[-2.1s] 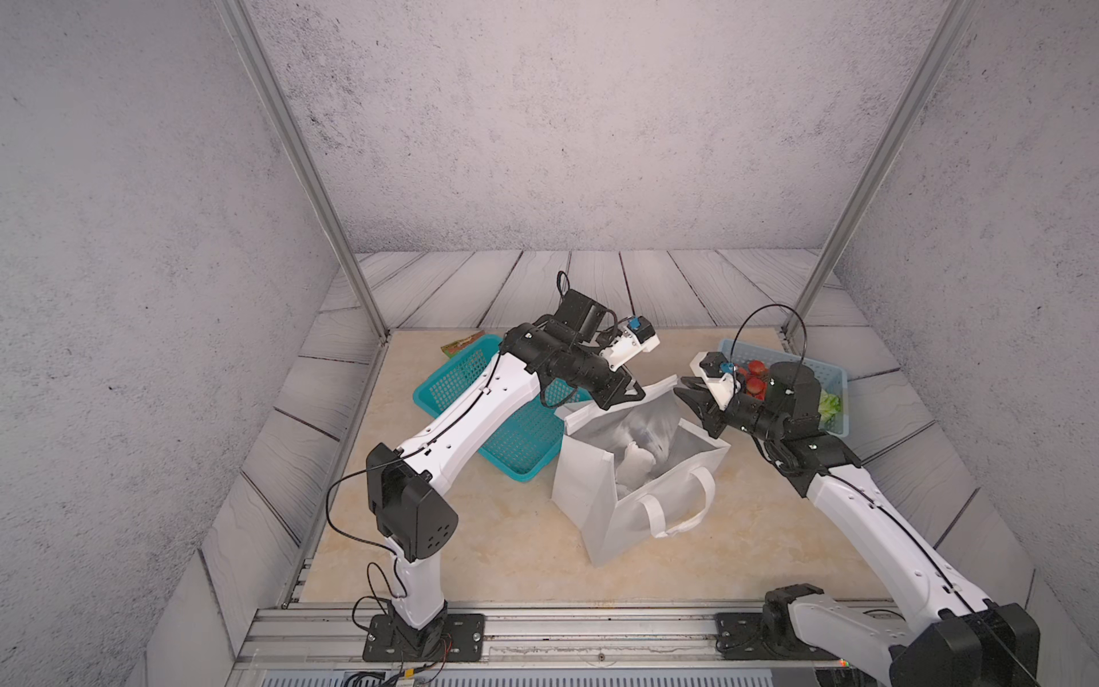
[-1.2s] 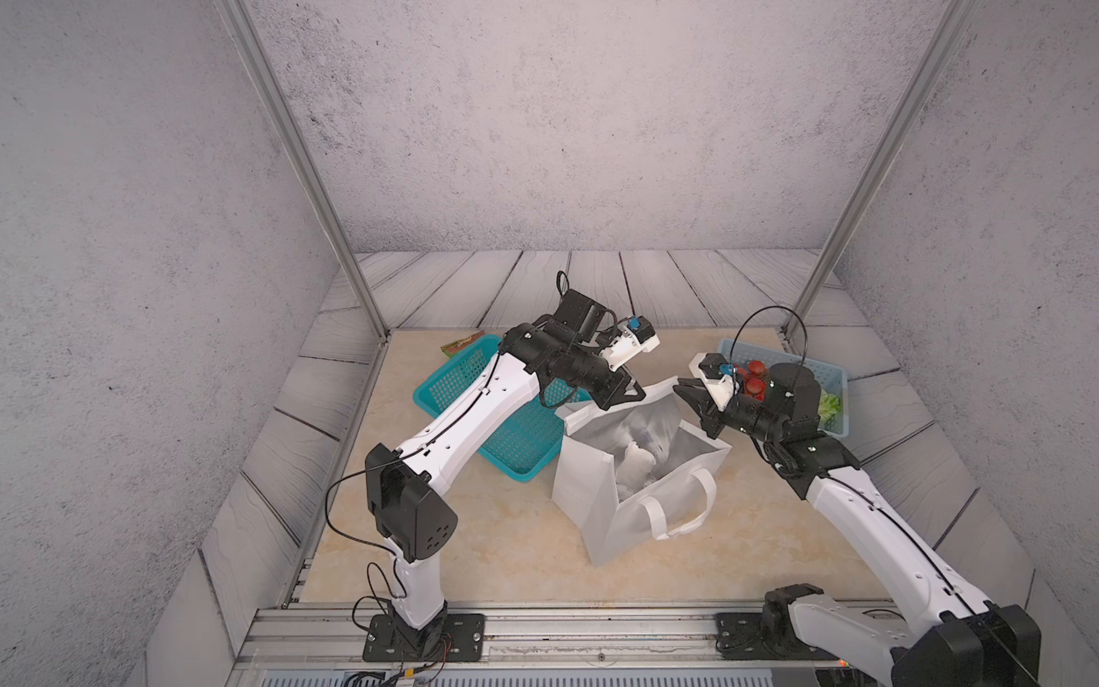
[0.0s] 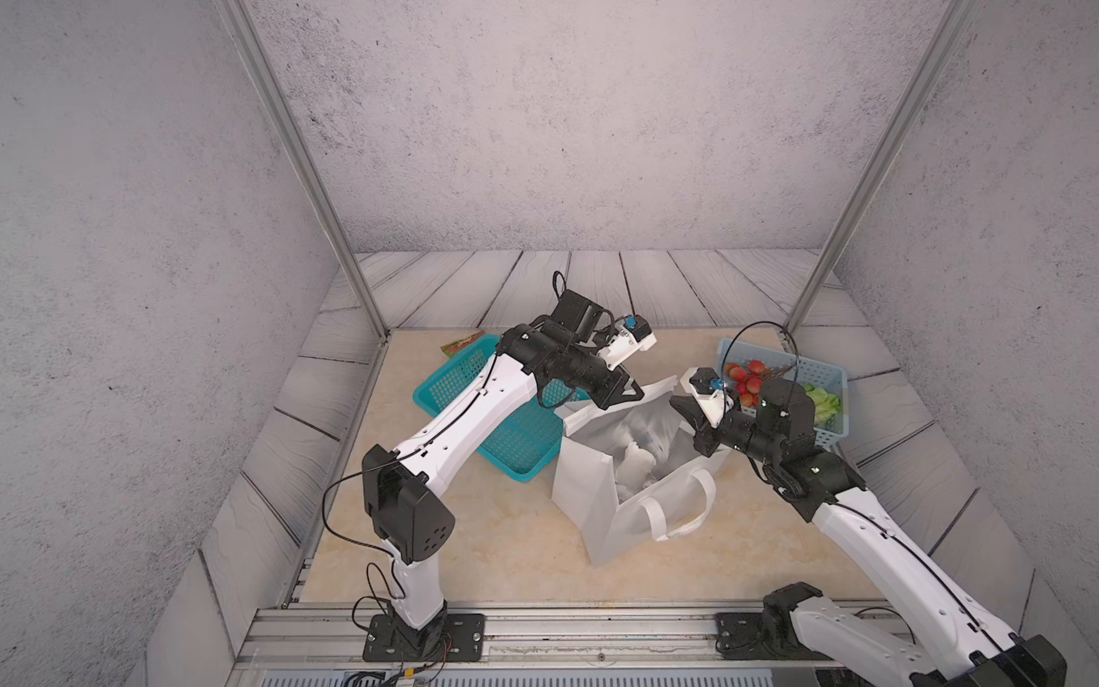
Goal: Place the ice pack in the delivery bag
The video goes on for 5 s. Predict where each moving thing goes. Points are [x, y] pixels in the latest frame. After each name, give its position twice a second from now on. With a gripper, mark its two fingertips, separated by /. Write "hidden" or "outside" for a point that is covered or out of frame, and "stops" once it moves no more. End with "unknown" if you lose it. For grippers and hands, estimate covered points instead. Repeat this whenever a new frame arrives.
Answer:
robot's right gripper: [671, 402]/[671, 402] [678, 402]/[696, 385] [672, 399]/[680, 389] [667, 397]/[675, 387] [670, 398]/[676, 391] [670, 398]/[673, 394] [671, 402]/[675, 397] [673, 399]/[674, 399] [665, 400]/[665, 400] [678, 386]/[679, 385] [675, 403]/[676, 402]

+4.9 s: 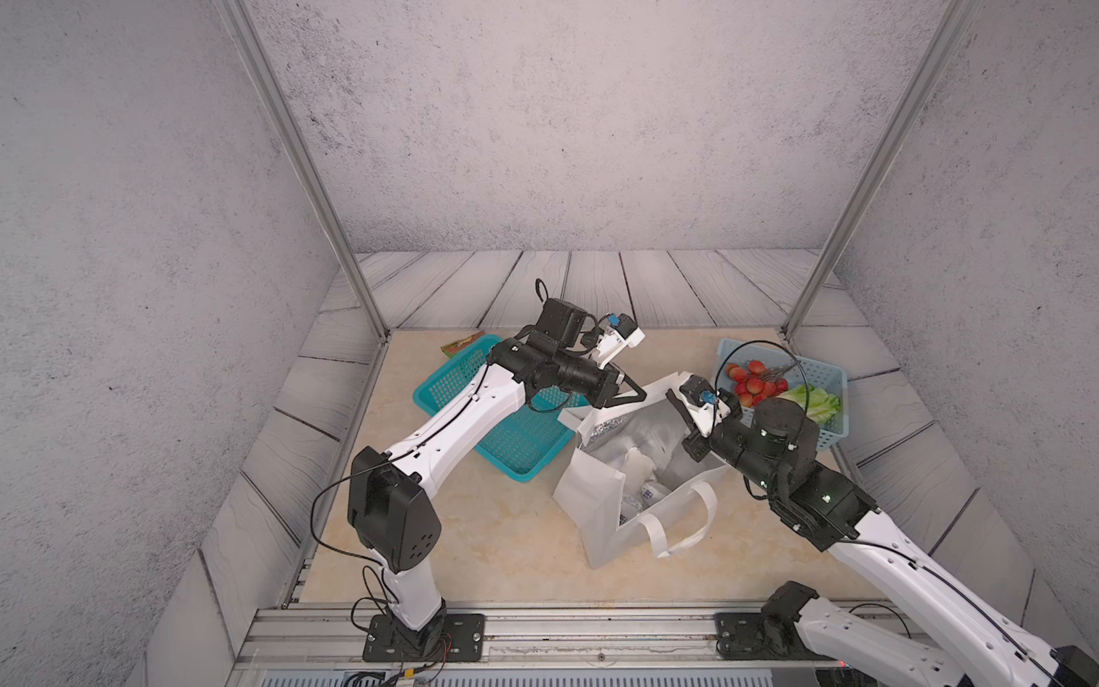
robot's left gripper: [644, 395]/[644, 396] [631, 368]/[645, 387] [651, 356]/[669, 382] [654, 376]/[663, 388] [657, 382]/[657, 383] [637, 360]/[658, 390] [648, 377]/[662, 406] [651, 388]/[652, 389] stops
robot's right gripper: [669, 394]/[669, 394] [687, 421]/[725, 399] [687, 405]/[713, 384] [685, 401]/[708, 380] [683, 392]/[700, 376] [675, 397]/[693, 375] [689, 395]/[707, 379] [684, 401]/[702, 384] [677, 401]/[685, 388] stops

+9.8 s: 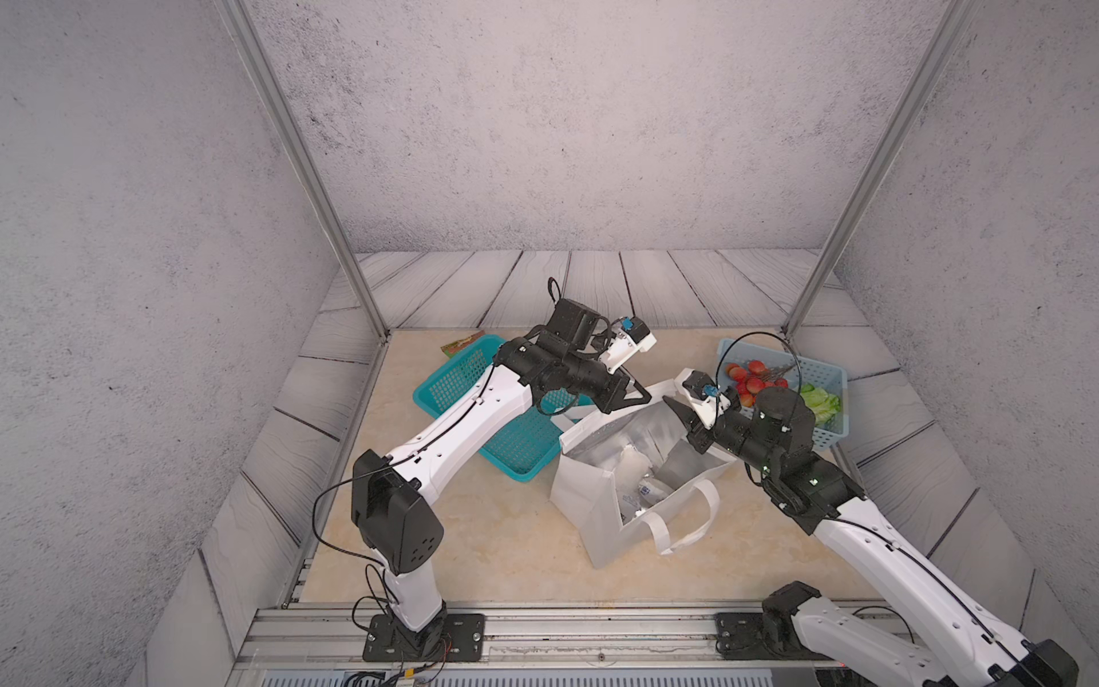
robot's left gripper: [649, 398]/[649, 398] [649, 398]/[650, 399] [650, 399]/[651, 400] [650, 399]/[651, 400] [650, 399]/[651, 400] [650, 399]/[651, 400] [651, 400]/[651, 401] [651, 401]/[652, 401] [652, 402]/[653, 402] [642, 387]/[656, 399] [575, 348]/[603, 370]
robot's right gripper: [665, 398]/[675, 386] [668, 395]/[679, 385] [668, 394]/[677, 385] [670, 393]/[676, 386] [672, 395]/[678, 390] [670, 395]/[676, 390] [670, 394]/[673, 390] [670, 392]/[673, 389] [672, 390]/[672, 390] [660, 406]/[661, 405] [658, 409]/[658, 408]

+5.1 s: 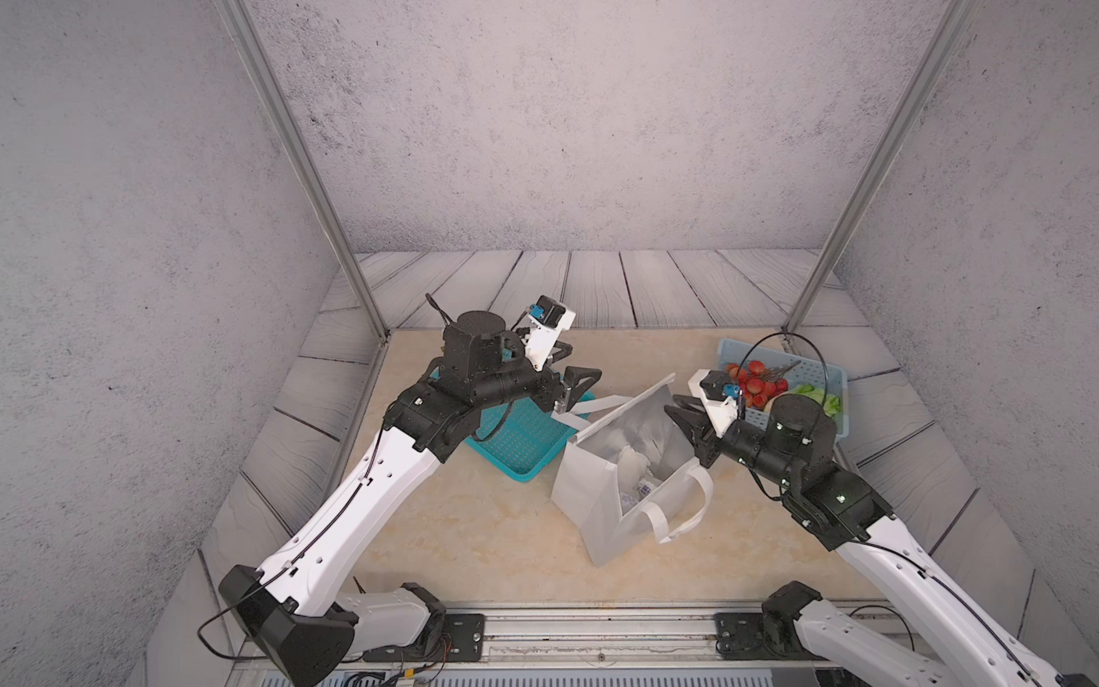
robot's left gripper: [571, 349]/[600, 374] [636, 373]/[657, 404] [644, 391]/[649, 399] stops
robot's right gripper: [668, 406]/[675, 398] [683, 399]/[695, 384] [676, 391]/[685, 379] [672, 392]/[680, 380] stops

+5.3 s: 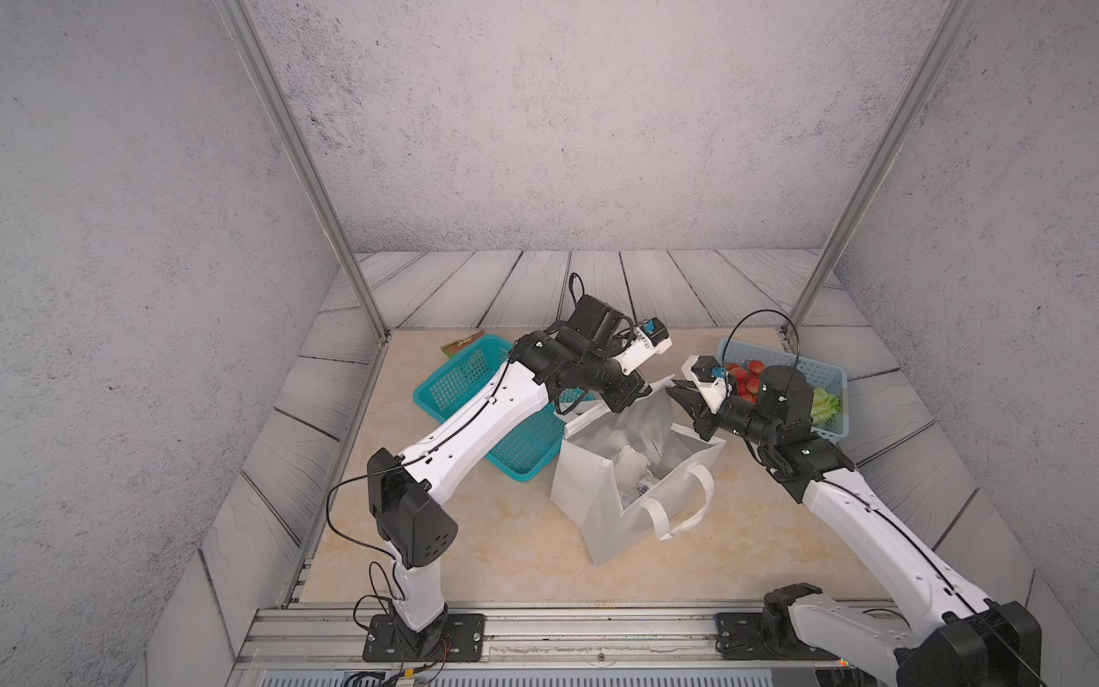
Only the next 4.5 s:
white adhesive backing strip: [620, 402] [620, 402] [620, 402] [620, 406] [592, 433] [552, 442] [599, 441] [762, 491] [792, 498] hidden
robot's left gripper: [649, 390]/[650, 391] [649, 391]/[650, 392] [649, 391]/[650, 392] [641, 381]/[653, 394] [571, 334]/[601, 355] [436, 329]/[492, 343] [407, 336]/[468, 353] [513, 362]/[552, 390] [553, 352]/[590, 371] [583, 383]/[612, 386]
robot's right gripper: [666, 390]/[670, 385] [665, 386]/[669, 382] [665, 384]/[665, 384] [661, 394]/[661, 394] [623, 428]/[623, 428] [495, 514]/[495, 513] [727, 346]/[728, 346] [784, 479]/[801, 484] [753, 415]/[790, 422] [715, 483]/[730, 475]

